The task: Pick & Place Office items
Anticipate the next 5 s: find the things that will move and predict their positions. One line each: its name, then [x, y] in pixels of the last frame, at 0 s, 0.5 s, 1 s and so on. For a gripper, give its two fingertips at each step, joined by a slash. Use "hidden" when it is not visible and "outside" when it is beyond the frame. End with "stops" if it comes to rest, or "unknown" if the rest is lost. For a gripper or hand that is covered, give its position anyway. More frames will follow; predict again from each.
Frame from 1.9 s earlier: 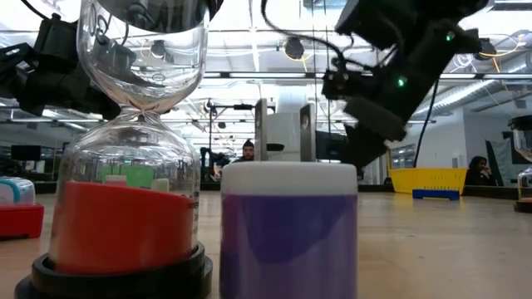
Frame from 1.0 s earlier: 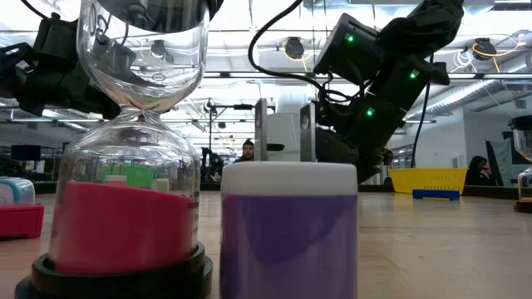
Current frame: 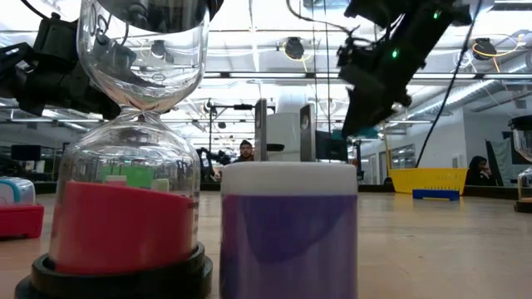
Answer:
small teal item: [356, 133] [380, 147] [404, 161] hidden hidden hidden hidden hidden hidden hidden hidden
robot's left gripper: [171, 106]/[170, 106] [171, 106]/[170, 106] [171, 106]/[170, 106] [171, 106]/[170, 106] [171, 106]/[170, 106] [171, 107]/[171, 106] [182, 107]/[182, 107] [169, 105]/[163, 100] [167, 126]/[165, 121] [158, 148]/[145, 140] [121, 174]/[128, 172]
robot's right gripper: [348, 130]/[356, 130] [391, 133]/[402, 131] [405, 168]/[416, 166] [404, 181]/[416, 180] [403, 181]/[416, 179] [385, 138]/[388, 138] [346, 99]/[346, 99] [341, 95]/[341, 95] [335, 90]/[335, 90] stops

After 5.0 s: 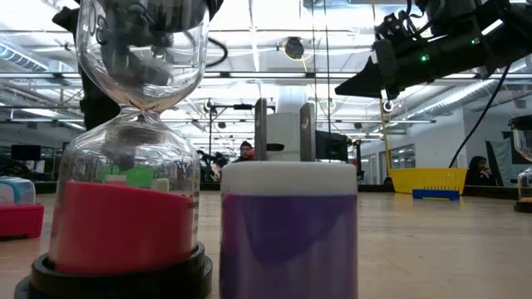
pink charger plug: [116, 185] [116, 185] [116, 185] hidden hidden [86, 117] hidden hidden hidden hidden hidden
robot's left gripper: [121, 174]/[128, 172] [111, 181]/[115, 179] [110, 191]/[114, 189] [107, 192]/[108, 191] [104, 167]/[101, 165] outside outside outside outside outside outside

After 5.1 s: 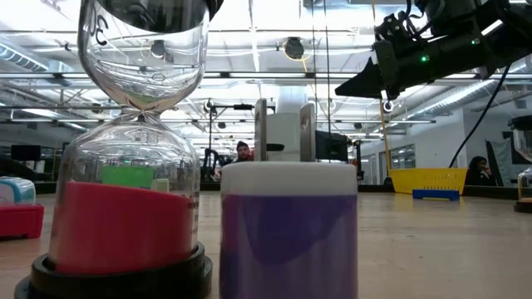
flat red item: hidden hidden hidden hidden hidden hidden hidden hidden hidden [501, 98] [411, 105]
robot's left gripper: outside [70, 113]/[65, 112] [210, 108]/[210, 108] [207, 114]/[207, 114] [207, 116]/[206, 116] [202, 128]/[202, 128] [200, 133]/[200, 133] stops
robot's right gripper: [335, 91]/[335, 91] [335, 91]/[335, 91] [336, 91]/[336, 91] [373, 89]/[373, 89] outside outside outside outside outside outside [386, 101]/[382, 103]

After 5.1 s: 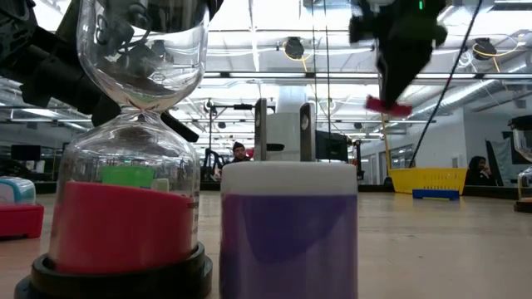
flat red item: [388, 107] [407, 137] hidden hidden hidden hidden hidden hidden hidden hidden hidden
robot's left gripper: [199, 137]/[199, 137] [200, 133]/[200, 133] [201, 133]/[200, 133] [200, 132]/[199, 131] [200, 132]/[199, 132] [200, 132]/[199, 132] [199, 132]/[199, 132] [199, 131]/[199, 131] [202, 133]/[202, 133] [209, 117]/[208, 117] [210, 101]/[209, 101]
robot's right gripper: [390, 116]/[389, 116] [401, 141]/[409, 140] [407, 162]/[417, 160] [423, 173]/[432, 168] [427, 176]/[436, 169] [429, 180]/[438, 173] [427, 183]/[439, 174] [425, 181]/[429, 179] [402, 141]/[402, 141] [362, 99]/[362, 99] [346, 84]/[346, 84]

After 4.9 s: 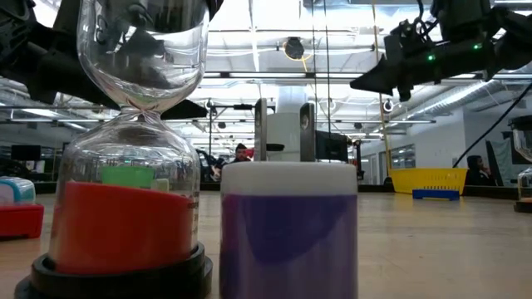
robot's left gripper: [208, 108]/[208, 108] [220, 118]/[219, 117] [210, 134]/[212, 134] [179, 164]/[190, 167] [170, 172]/[179, 173] [169, 190]/[178, 194] [183, 188]/[185, 190] [174, 194]/[174, 197] [161, 180]/[149, 190] [161, 184]/[149, 191] [159, 186]/[149, 192]
robot's right gripper: [349, 83]/[349, 83] [336, 84]/[336, 84] [332, 84]/[332, 84] [328, 93]/[328, 93] [327, 95]/[327, 95] [327, 95]/[327, 95] [327, 96]/[327, 96] [328, 101]/[328, 101] stops

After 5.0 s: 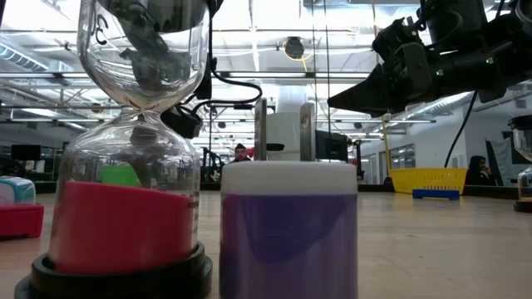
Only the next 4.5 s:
green charger plug: hidden hidden hidden [171, 178] [196, 178] [217, 179] [216, 184] stops
robot's left gripper: [159, 186]/[149, 192] [154, 189]/[145, 194] [164, 190]/[157, 194] [193, 171]/[189, 172] [201, 148]/[199, 146] [227, 167]/[227, 167] [229, 176]/[228, 177] [225, 184]/[223, 187] [219, 175]/[217, 178] [214, 156]/[214, 147]

